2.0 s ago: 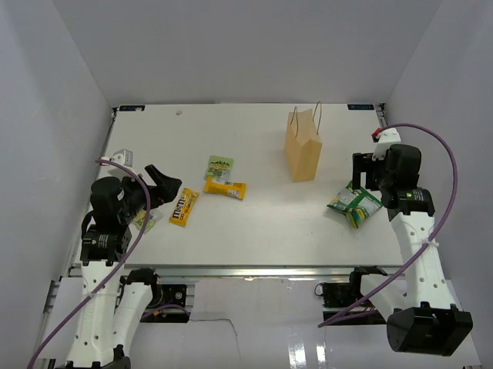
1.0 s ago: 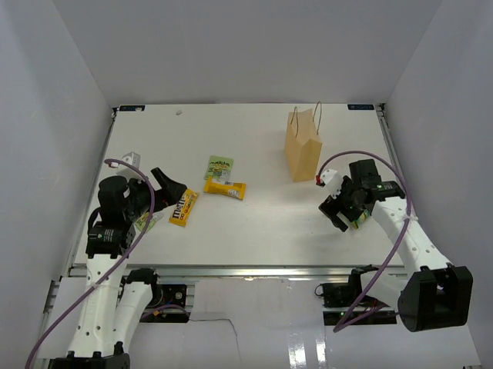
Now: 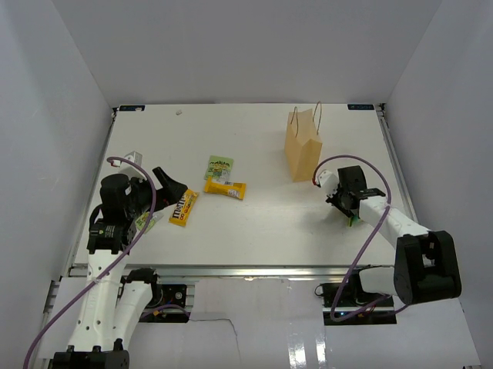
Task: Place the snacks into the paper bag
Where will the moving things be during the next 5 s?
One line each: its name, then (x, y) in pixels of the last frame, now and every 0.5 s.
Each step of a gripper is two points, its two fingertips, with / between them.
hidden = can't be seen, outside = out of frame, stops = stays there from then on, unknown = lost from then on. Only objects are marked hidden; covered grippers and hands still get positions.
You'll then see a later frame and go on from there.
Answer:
green and yellow snack bag: (351, 204) (317, 186) (314, 106) (311, 100) (305, 129) (303, 137) stops
yellow snack bar: (225, 188) (225, 188) (225, 188) (225, 188) (225, 188) (225, 188) (225, 188) (225, 188) (226, 187) (230, 185) (285, 123)
robot's left gripper: (165, 193)/(185, 186) (166, 193)/(186, 186) (166, 194)/(186, 187) (166, 195)/(186, 188) (168, 194)/(188, 187) (178, 192)/(194, 181) (208, 203)/(224, 189) (210, 194)/(221, 178) (216, 188)/(220, 183) (221, 179)/(222, 178) (278, 106)/(278, 105)
robot's right gripper: (349, 207)/(350, 207) (316, 186)/(317, 185) (314, 105)/(315, 104) (312, 99)/(313, 98) (309, 114)/(314, 110) (304, 118)/(316, 109) (313, 155)/(325, 136) (311, 182)/(322, 165) (311, 182)/(322, 166) (311, 183)/(323, 167) (320, 171)/(335, 156)

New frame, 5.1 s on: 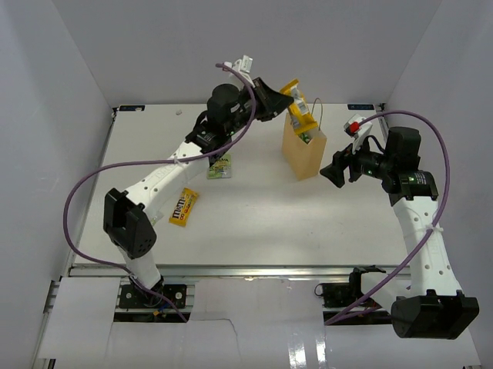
yellow snack bar: (299, 108) (313, 94) (304, 107) (300, 131) hidden hidden hidden hidden hidden hidden hidden
yellow M&M's pack: (183, 207) (183, 207) hidden hidden (183, 207) (183, 207) (183, 207) (177, 210) (192, 205) (242, 172) (311, 104)
robot's left gripper: (290, 98)/(291, 98) (305, 86)/(306, 86) (294, 87)/(307, 87) (293, 79)/(313, 81) (197, 113)/(226, 116) (165, 132)/(190, 128) (167, 150)/(191, 143) (165, 160)/(187, 153) (171, 186)/(191, 179) (174, 204)/(192, 195) (177, 216)/(197, 204)
robot's right gripper: (320, 170)/(336, 156) (321, 170)/(337, 156) (324, 169)/(341, 155) (317, 173)/(330, 157) (256, 216)/(261, 200) (186, 221)/(202, 215) (176, 206)/(194, 203) (179, 210)/(187, 207) (197, 209)/(200, 208) (240, 175)/(241, 173) (322, 109)/(325, 106)

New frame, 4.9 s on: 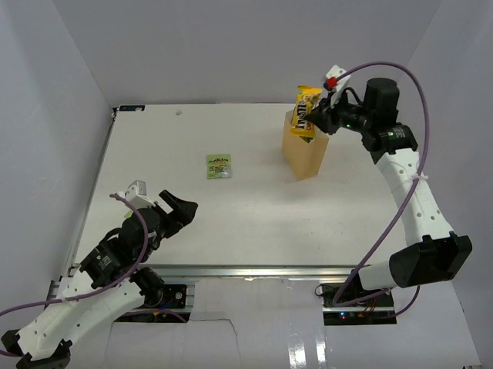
yellow M&M's pack: (305, 111) (323, 88) (309, 96) (304, 122) (303, 133) stops
light green snack packet: (145, 217) (145, 217) (145, 217) (145, 217) (145, 217) hidden (145, 217) (145, 217) (145, 217) (148, 216) (160, 209)
robot's left gripper: (177, 216)/(196, 204) (177, 217)/(196, 204) (177, 219)/(196, 206) (178, 219)/(197, 206) (177, 221)/(198, 207) (159, 216)/(181, 201) (140, 214)/(159, 196) (124, 225)/(140, 205) (130, 222)/(146, 205) (137, 218)/(146, 208) (151, 210)/(154, 206)
robot's right gripper: (305, 116)/(308, 113) (325, 93)/(328, 91) (312, 100)/(314, 97) (308, 114)/(313, 107) (306, 120)/(318, 103) (313, 110)/(331, 87) (292, 150)/(301, 125) (282, 187)/(287, 167) (281, 195)/(285, 176) (281, 199)/(286, 179) (279, 201)/(283, 182)

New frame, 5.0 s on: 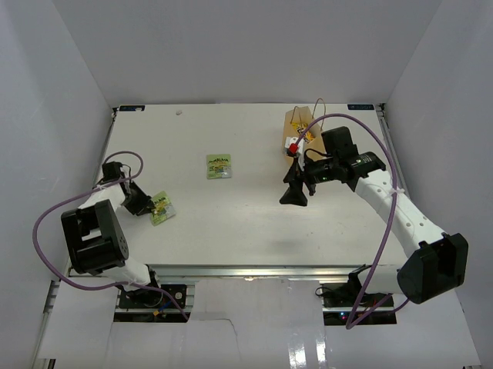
light green snack packet: (161, 208) (187, 211) (217, 208) (233, 211) (241, 206) (280, 125) (318, 90) (317, 109) (310, 131) stops
robot's left gripper: (151, 210)/(154, 206) (179, 211)/(181, 210) (211, 207)/(212, 205) (230, 210)/(231, 209) (224, 207)/(236, 197) (211, 187)/(226, 180) (206, 194)/(223, 186) (205, 195)/(222, 187) (208, 192)/(227, 184) (206, 176)/(227, 168) (202, 164)/(223, 160)
robot's right gripper: (279, 201)/(283, 182) (263, 217)/(264, 202) (234, 214)/(245, 209) (234, 207)/(238, 206) (240, 203)/(240, 203) (271, 130)/(271, 130) (331, 79)/(332, 79) (319, 107)/(319, 106) (308, 122)/(316, 118) (317, 113)/(329, 100) (312, 159)/(321, 145)

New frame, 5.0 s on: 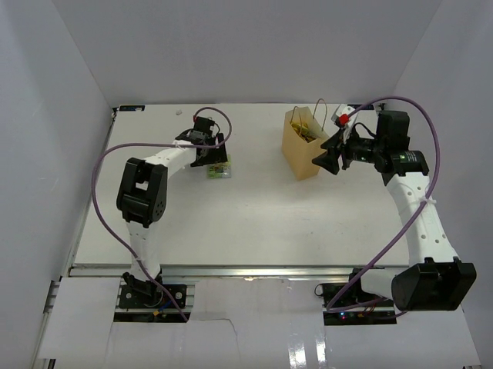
light green snack packet: (219, 166) (219, 167) (229, 186) (237, 203) (238, 207) hidden hidden hidden (319, 82) (312, 108) (308, 132)
robot's left gripper: (203, 163)/(223, 160) (207, 163)/(221, 162) (222, 174)/(224, 173) (234, 196)/(236, 195) (237, 202)/(238, 201) (239, 205)/(241, 204) (233, 199)/(241, 194) (208, 154)/(220, 151) (189, 170)/(208, 170) (188, 178)/(206, 177) (187, 179)/(206, 177)
robot's right gripper: (312, 160)/(321, 146) (310, 163)/(317, 149) (294, 187)/(296, 171) (261, 232)/(262, 213) (244, 225)/(242, 204) (236, 219)/(234, 210) (237, 212)/(236, 210) (247, 168)/(248, 166) (318, 74)/(319, 73) (310, 99)/(312, 98) (302, 113)/(321, 100)

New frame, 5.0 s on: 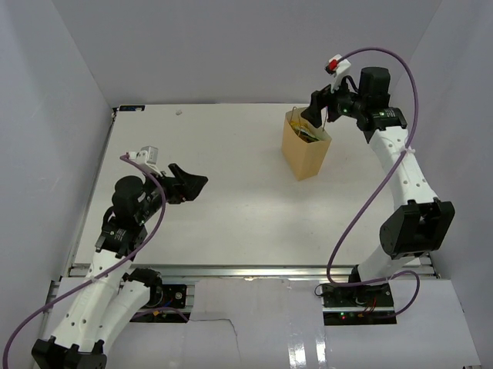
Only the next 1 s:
robot's left gripper: (187, 179)/(206, 177) (176, 174)/(196, 172) (175, 177)/(195, 175)
robot's right gripper: (302, 113)/(321, 100) (322, 163)/(344, 148) (332, 162)/(358, 154)

